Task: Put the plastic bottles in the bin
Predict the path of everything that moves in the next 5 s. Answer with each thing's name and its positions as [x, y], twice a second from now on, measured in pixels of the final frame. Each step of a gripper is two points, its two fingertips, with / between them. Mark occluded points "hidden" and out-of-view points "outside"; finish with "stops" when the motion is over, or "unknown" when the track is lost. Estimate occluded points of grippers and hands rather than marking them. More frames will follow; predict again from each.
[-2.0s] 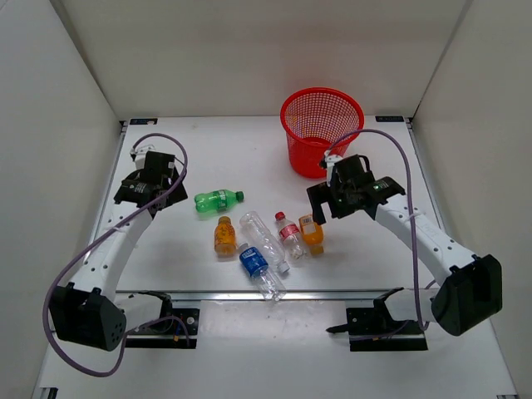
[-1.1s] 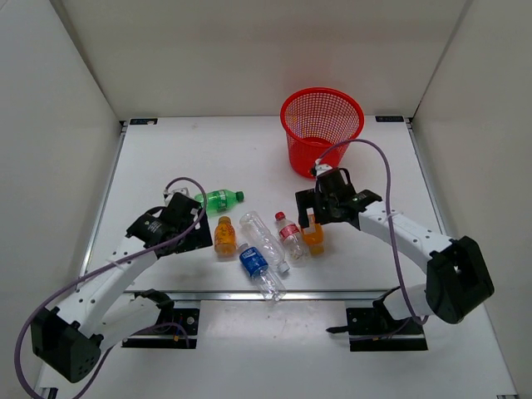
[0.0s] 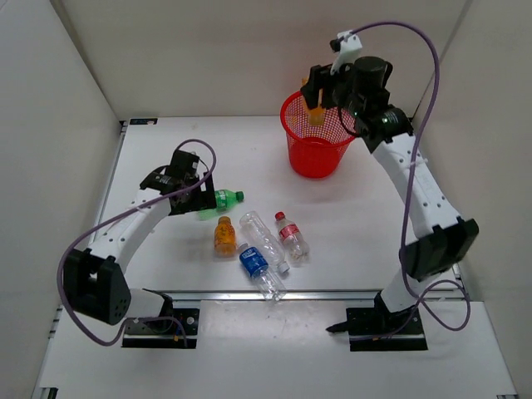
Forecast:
orange juice bottle with white label: [313, 103] [331, 118] [314, 144] [314, 145] [309, 144] stops
green soda bottle: [218, 200] [218, 200] [217, 200] [214, 198] [215, 188] [259, 114] [300, 101] [318, 144] [324, 150] stops
clear bottle with red label and cap: [291, 236] [291, 236] [291, 236] [291, 236] [291, 236] [291, 236] [291, 236] [291, 236] [295, 234] [304, 227] [312, 124]
robot's left gripper: [185, 211]/[212, 206] [195, 182]/[220, 187] [206, 170]/[226, 182] [212, 190]/[229, 203] [206, 193]/[222, 201] [252, 95]/[274, 96] [303, 94]/[331, 90] [262, 115]/[291, 111] [193, 238]/[220, 230] stops
robot's right gripper: [304, 90]/[324, 84] [322, 106]/[339, 106] [319, 105]/[345, 101] [348, 137]/[377, 138] [366, 162]/[396, 169] [374, 198]/[404, 208] [370, 201]/[401, 209] [325, 214]/[355, 207] [281, 239]/[302, 224] [297, 233]/[308, 228] [293, 139]/[310, 131]

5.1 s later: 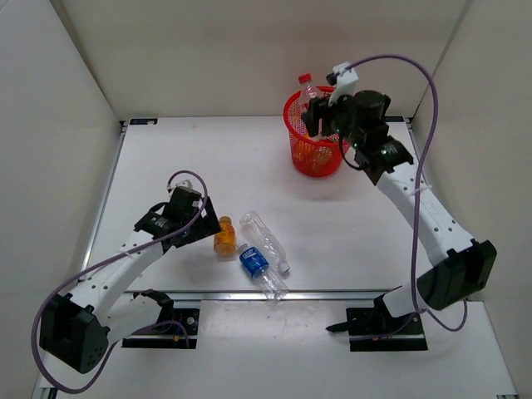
clear bottle with red label and cap: [313, 103] [320, 136] stops
small orange juice bottle: [224, 237] [224, 237] [223, 233] [231, 191] [276, 105] [332, 102] [334, 147] stops
clear unlabelled bottle: [263, 241] [263, 241] [263, 241] [263, 241] [263, 241] [263, 241] [263, 241] [263, 241] [267, 237] [285, 192] [314, 100]
robot's left gripper: [193, 238]/[219, 228] [201, 238]/[227, 231] [210, 239]/[234, 234] [209, 220]/[230, 214] [272, 100]/[293, 93] [314, 110]/[338, 105] [258, 134]/[287, 131] [185, 243]/[210, 231] [184, 251]/[208, 238] [190, 250]/[214, 237] [201, 247]/[225, 235]
robot's right gripper: [302, 115]/[321, 107] [305, 118]/[333, 107] [356, 124]/[390, 124] [376, 181]/[409, 189] [388, 203]/[420, 216] [382, 205]/[414, 216] [325, 210]/[356, 202] [259, 238]/[280, 219] [255, 234]/[272, 221] [261, 189]/[274, 181] [311, 67]/[328, 60]

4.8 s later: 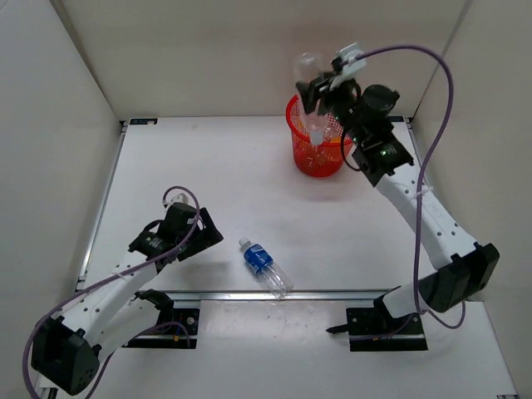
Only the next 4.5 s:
clear unlabelled bottle: [312, 98] [318, 106] [323, 122] [324, 123] [324, 123] [324, 123] [324, 123] [324, 123] [333, 127] [334, 127]
clear bottle with blue label: [266, 268] [266, 268] [266, 268] [269, 270] [272, 272] [289, 210] [318, 103] [318, 117] [318, 122] [318, 122]
robot's left gripper: [197, 248]/[221, 237] [203, 246]/[226, 234] [217, 242]/[242, 232] [247, 253]/[273, 248] [251, 261]/[277, 256] [259, 244]/[281, 240] [282, 88]/[306, 78] [288, 106]/[312, 96] [257, 129]/[287, 124] [171, 232]/[197, 219]
robot's right gripper: [298, 83]/[316, 75] [302, 92]/[322, 84] [317, 93]/[350, 83] [367, 149]/[402, 151] [374, 183]/[408, 188] [377, 193]/[411, 199] [378, 201]/[411, 208] [378, 201]/[410, 208] [369, 199]/[401, 203] [361, 205]/[392, 209]

